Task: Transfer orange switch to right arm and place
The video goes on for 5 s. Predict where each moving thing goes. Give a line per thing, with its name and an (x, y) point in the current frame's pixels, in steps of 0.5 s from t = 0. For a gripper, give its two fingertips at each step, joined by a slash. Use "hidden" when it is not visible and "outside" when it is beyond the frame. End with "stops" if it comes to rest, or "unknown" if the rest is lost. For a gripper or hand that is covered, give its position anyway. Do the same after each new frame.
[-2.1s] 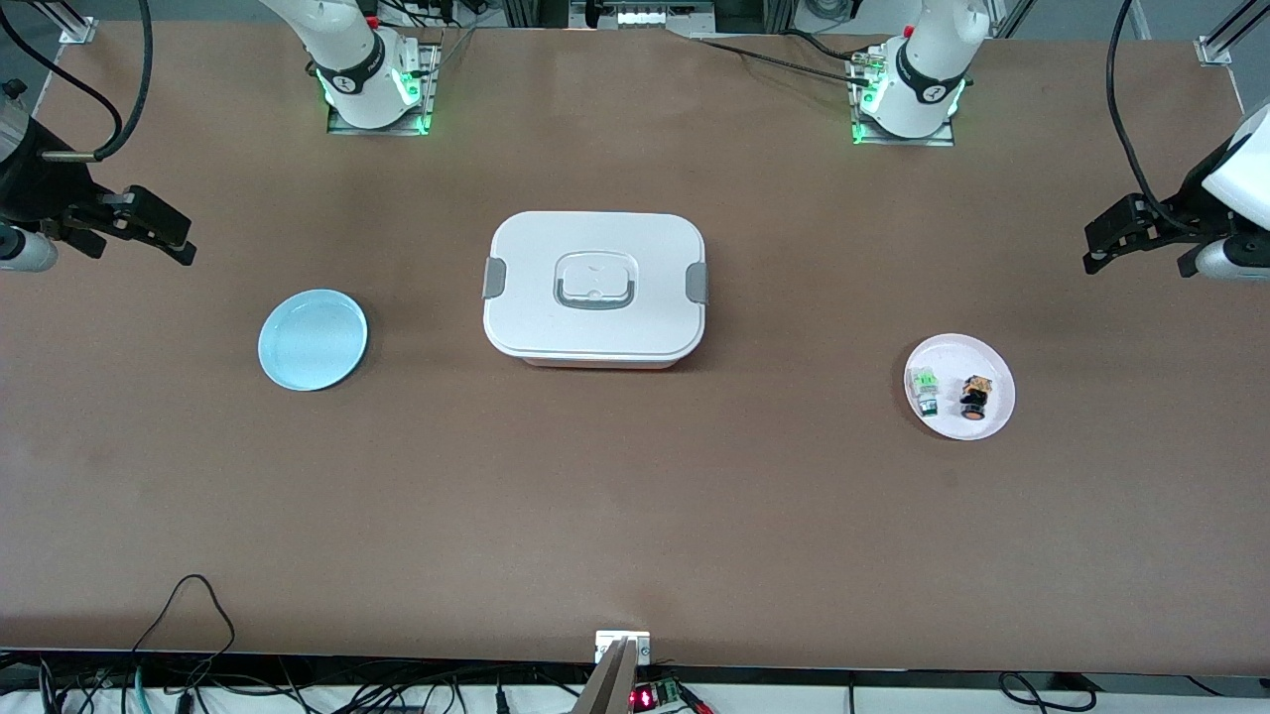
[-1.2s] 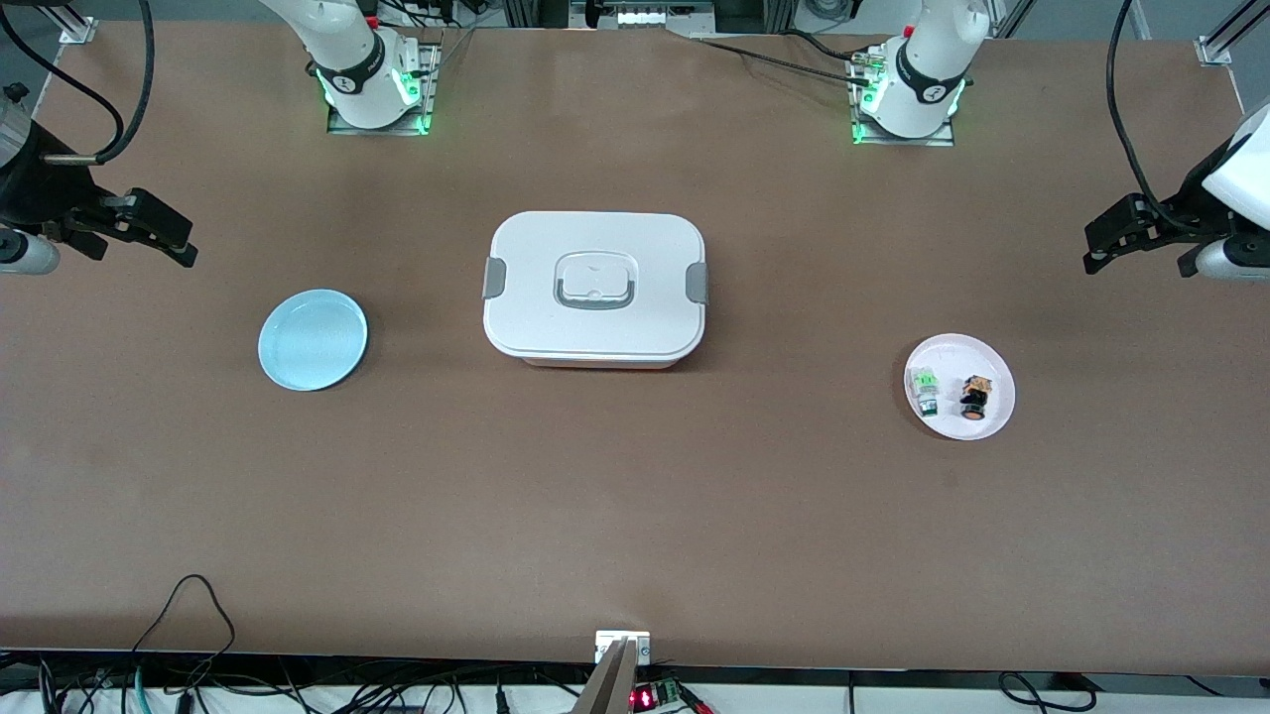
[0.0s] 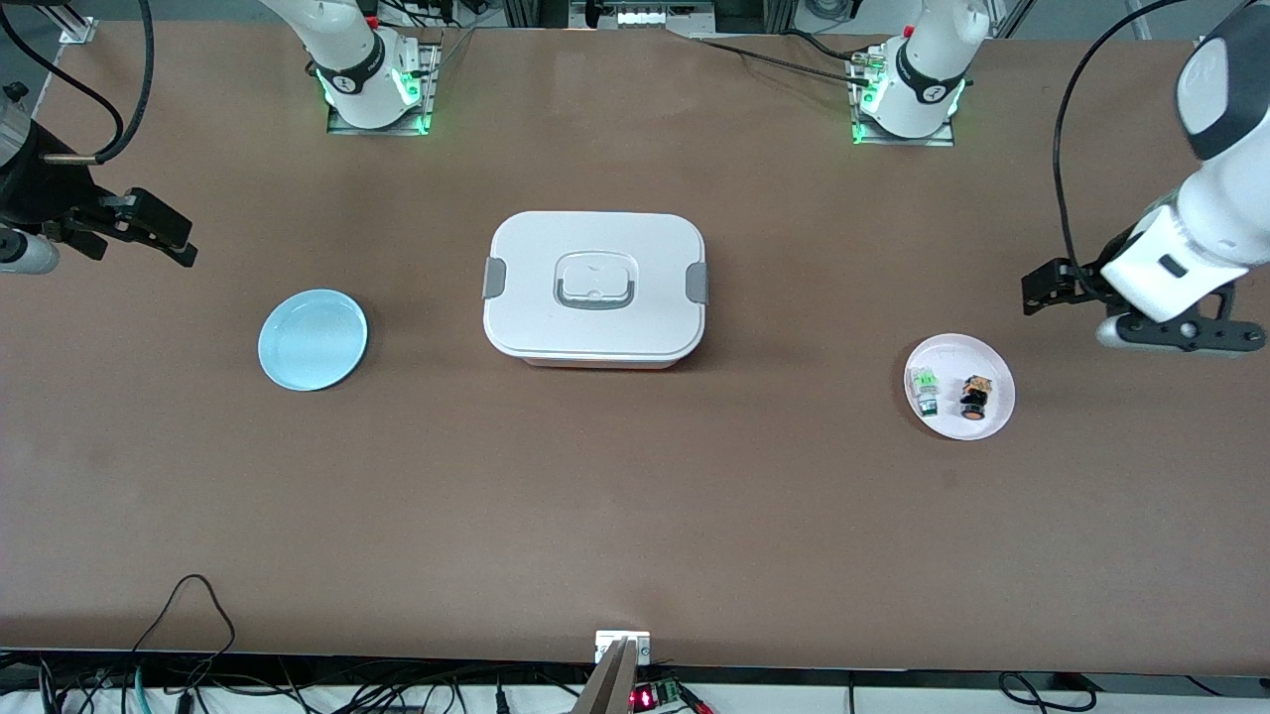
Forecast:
orange and black switch: (974, 397) (974, 397) (974, 397) (974, 397) (974, 397) (974, 397) (974, 397) (972, 396) (943, 384) (839, 340) (727, 277)
robot's left gripper: (1028, 308)/(1104, 314) (1018, 311)/(1082, 341) (997, 321)/(1030, 370) (987, 355)/(996, 409) (979, 373)/(975, 424) (980, 372)/(973, 422) (973, 368)/(968, 417) (968, 376)/(963, 414) (946, 370)/(946, 410) (826, 318)/(822, 363) (713, 237)/(704, 294)
robot's right gripper: (105, 250)/(189, 257) (105, 250)/(189, 257) (105, 250)/(189, 257) (105, 250)/(189, 257) (104, 250)/(187, 258) (112, 249)/(193, 257) (188, 244)/(258, 244) (279, 236)/(321, 229) (326, 227)/(340, 220) (368, 218)/(354, 214) (447, 232)/(425, 230)

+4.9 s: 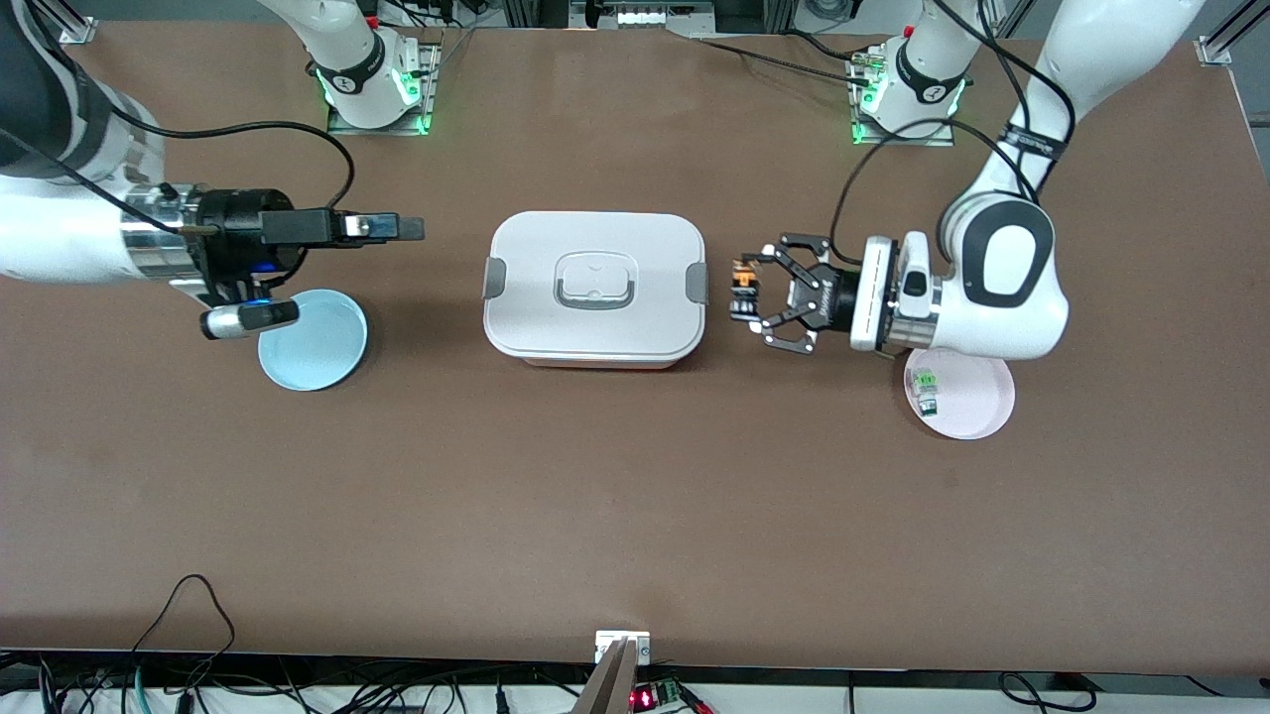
orange and black switch: (744, 290) (655, 225) (594, 181) (587, 178) (587, 178) (587, 178) (587, 178) (580, 182) (547, 199) (445, 235) (358, 282)
robot's left gripper: (736, 258)/(727, 311) (635, 159)/(620, 223) (587, 149)/(579, 215) (582, 147)/(574, 213) (582, 147)/(574, 213) (581, 147)/(574, 213) (581, 146)/(574, 213) (588, 136)/(578, 221) (685, 204)/(679, 289) (877, 252)/(868, 332) (936, 279)/(946, 350)
robot's right gripper: (430, 227)/(410, 226) (514, 234)/(497, 232) (582, 225)/(579, 218) (587, 211)/(586, 204) (587, 185)/(587, 179) (610, 179)/(611, 176) (611, 179)/(612, 177) (606, 180)/(606, 177) (570, 201)/(578, 193) (442, 237)/(464, 219) (346, 291)/(360, 265)

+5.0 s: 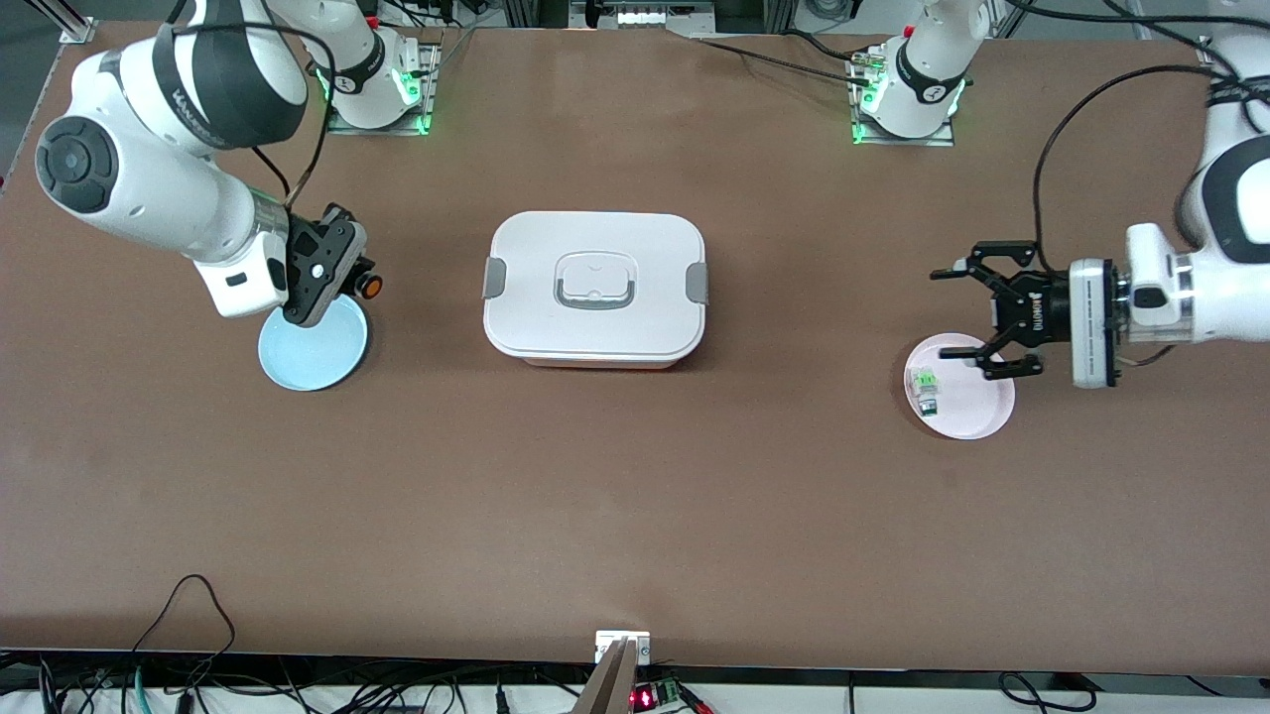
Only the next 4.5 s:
orange and black switch: (361, 280) (302, 321) (296, 335) (306, 339) stops
robot's left gripper: (931, 279)/(939, 350) (990, 271)/(1023, 340) (1040, 321)/(1098, 389) (1045, 278)/(1125, 325) (1050, 233)/(1138, 255) (1067, 238)/(1152, 256) (1060, 237)/(1145, 255) (1066, 241)/(1151, 253) (1069, 246)/(1154, 257) (1068, 254)/(1152, 265)
robot's right gripper: (348, 288)/(363, 262) (291, 334)/(299, 308) (283, 346)/(289, 323) (297, 349)/(302, 327) (297, 358)/(306, 317) (279, 368)/(312, 322) (231, 334)/(284, 296) (179, 274)/(248, 247) (115, 216)/(195, 211) (92, 216)/(174, 216)

